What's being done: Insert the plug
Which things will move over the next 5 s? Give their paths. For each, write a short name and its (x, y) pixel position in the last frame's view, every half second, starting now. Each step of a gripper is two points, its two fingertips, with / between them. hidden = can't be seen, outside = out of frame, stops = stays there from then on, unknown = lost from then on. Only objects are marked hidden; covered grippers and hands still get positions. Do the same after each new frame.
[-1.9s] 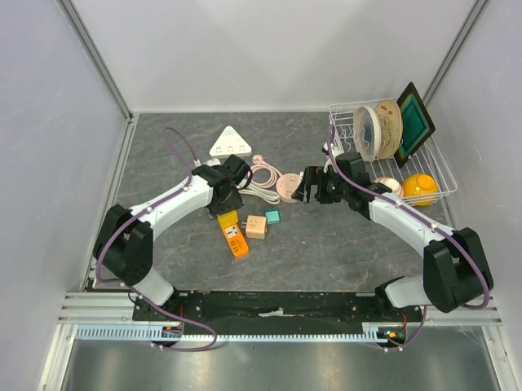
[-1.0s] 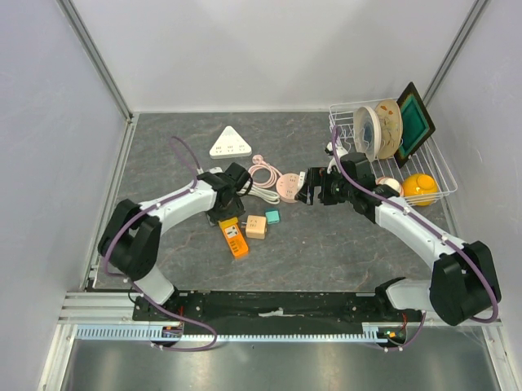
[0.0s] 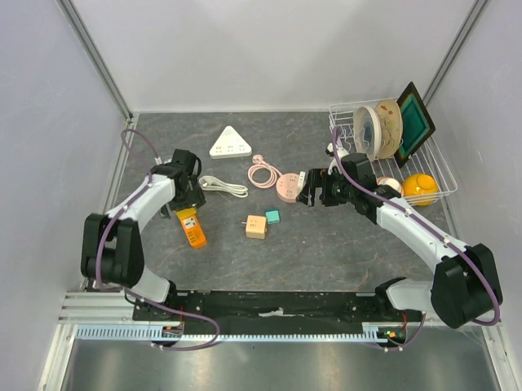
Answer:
white triangular power strip: (230, 144) (230, 144) (230, 145) (233, 150) (239, 162) (239, 162) (240, 162) (243, 162) (238, 146) (227, 154) (214, 180)
robot's left gripper: (170, 216)/(195, 207) (190, 144)/(216, 136) (215, 137)/(236, 131) (223, 149)/(239, 144) (229, 178)/(244, 169) (217, 161)/(230, 149) (223, 161)/(233, 151) (228, 159)/(234, 153) (222, 140)/(227, 136) (206, 149)/(212, 144) (193, 178)/(199, 174)
robot's right gripper: (298, 199)/(319, 197) (299, 201)/(321, 197) (298, 205)/(319, 201) (298, 208)/(318, 203) (299, 209)/(320, 204) (299, 210)/(320, 205) (299, 211)/(320, 206) (299, 211)/(320, 206) (294, 215)/(314, 208) (267, 232)/(283, 215) (248, 237)/(259, 215)

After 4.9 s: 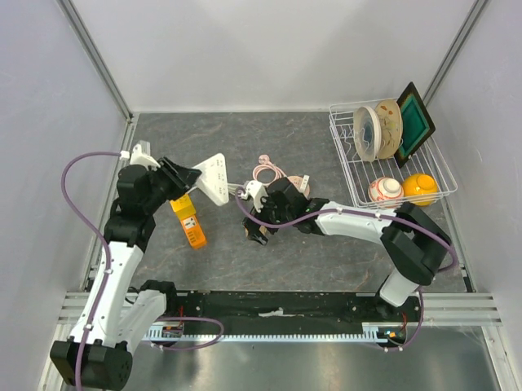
white triangular power strip: (213, 178) (221, 197) (241, 217) (250, 226) (244, 229) (240, 230) stops
beige cube plug adapter: (256, 227) (259, 228) (277, 229) (284, 228) (277, 226) (272, 218) (268, 202) (266, 195) (266, 195) (262, 194) (261, 194)
robot's left gripper: (193, 175)/(199, 171) (200, 191)/(206, 187) (219, 208)/(224, 204) (235, 226)/(239, 222) (221, 232)/(228, 224) (215, 223)/(231, 213) (240, 209)/(255, 206) (253, 195)/(263, 191) (264, 191)/(267, 186) (262, 194)/(262, 187) (257, 200)/(256, 185)
robot's right gripper: (249, 237)/(260, 215) (254, 235)/(262, 219) (273, 234)/(284, 221) (286, 233)/(300, 223) (276, 229)/(290, 220) (275, 223)/(287, 217) (268, 203)/(280, 203) (267, 197)/(275, 202) (268, 195)/(273, 201) (269, 193)/(278, 196) (271, 202)/(287, 186)

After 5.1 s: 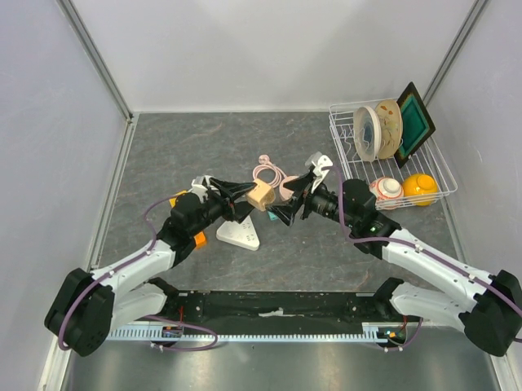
beige cube plug adapter: (261, 195) (262, 187) (263, 184) (263, 189) (259, 180) (255, 189) (254, 200) (249, 209) stops
robot's left gripper: (258, 199)/(255, 184) (260, 193)/(257, 177) (262, 193)/(258, 176) (259, 197)/(257, 179) (219, 189)/(237, 178) (214, 215)/(236, 209) (208, 221)/(225, 214) (210, 234)/(227, 226) (212, 234)/(227, 227) stops
robot's right gripper: (267, 205)/(283, 185) (259, 203)/(277, 181) (255, 195)/(269, 179) (258, 199)/(270, 185) (256, 190)/(271, 180) (250, 195)/(267, 188) (245, 205)/(261, 199) (241, 214)/(256, 208) (242, 212)/(257, 207) stops

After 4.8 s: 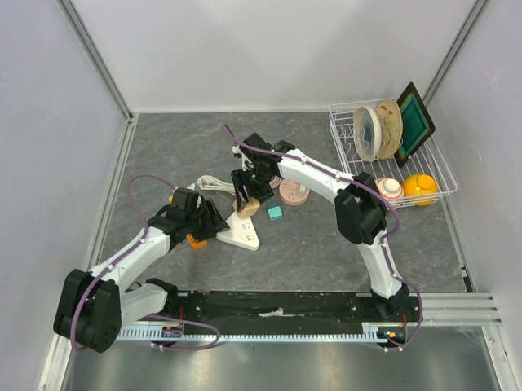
white triangular power strip: (240, 231) (240, 231) (241, 231) (241, 231) (242, 231) (245, 232) (265, 239) stops
beige cube plug adapter: (247, 206) (248, 206) (248, 208) (248, 209) (247, 209) (248, 209) (266, 218) stops
robot's left gripper: (215, 234)/(228, 227) (216, 234)/(228, 227) (216, 234)/(228, 228) (217, 234)/(229, 228) (219, 235)/(230, 230) (223, 236)/(233, 231) (244, 241)/(253, 238) stops
robot's right gripper: (239, 210)/(255, 206) (240, 210)/(256, 207) (239, 212)/(255, 208) (240, 213)/(256, 210) (239, 213)/(256, 210) (239, 215)/(256, 210) (260, 224)/(276, 217) (261, 225)/(277, 219) (261, 227)/(277, 219) (259, 224)/(274, 217) (259, 226)/(279, 217)

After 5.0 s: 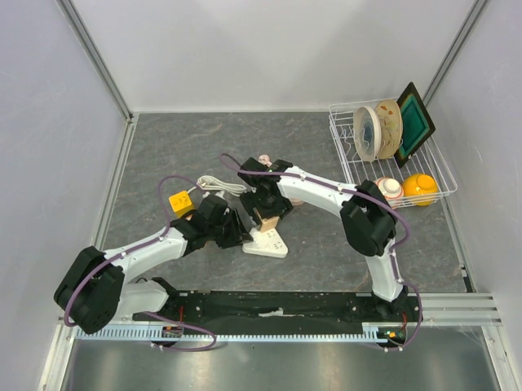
white triangular power strip: (266, 240) (263, 240) (254, 232) (244, 229) stops
beige cube plug adapter: (268, 219) (266, 218) (259, 209) (251, 206) stops
small teal plug: hidden (275, 213) (275, 213) (275, 213) hidden (272, 195) hidden hidden hidden hidden (265, 198)
robot's left gripper: (243, 242)/(251, 239) (239, 240)/(249, 237) (229, 230)/(239, 225) (217, 225)/(230, 219) (210, 212)/(225, 204) (210, 214)/(225, 207) (210, 214)/(225, 206) (210, 216)/(225, 209) (211, 218)/(226, 211) (218, 218)/(234, 211) (236, 206)/(252, 198)
robot's right gripper: (259, 227)/(281, 217) (264, 212)/(289, 204) (282, 220)/(301, 215) (270, 220)/(289, 212) (269, 221)/(286, 212) (280, 214)/(281, 214) (268, 199)/(283, 195) (267, 194)/(281, 193) (269, 196)/(280, 195) (276, 201)/(288, 196) (262, 207)/(271, 198)

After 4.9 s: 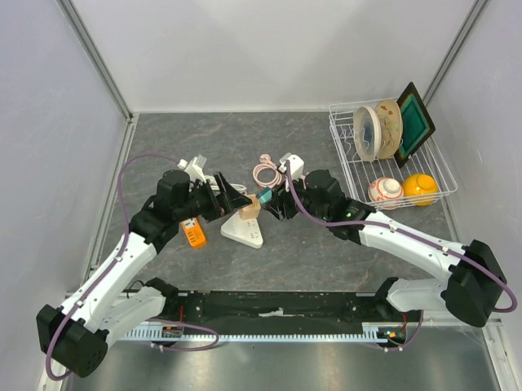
small teal plug: (266, 197) (262, 203) (262, 205) (260, 202) (258, 192) (259, 188) (260, 187) (262, 189) (266, 194) (268, 218) (260, 225)
robot's left gripper: (234, 209)/(250, 201) (245, 203)/(258, 195) (254, 204)/(262, 198) (256, 200)/(258, 199) (251, 192)/(252, 189) (254, 185)/(254, 182) (255, 185)/(255, 182) (252, 192)/(255, 184) (221, 201)/(239, 195) (217, 216)/(237, 212) (205, 227)/(225, 218)
robot's right gripper: (264, 204)/(273, 196) (260, 211)/(268, 202) (259, 212)/(266, 202) (255, 210)/(270, 195) (267, 192)/(275, 194) (261, 188)/(264, 193) (261, 187)/(262, 189) (260, 190)/(262, 192) (266, 195)/(271, 195) (267, 218)/(273, 217) (257, 224)/(263, 222)

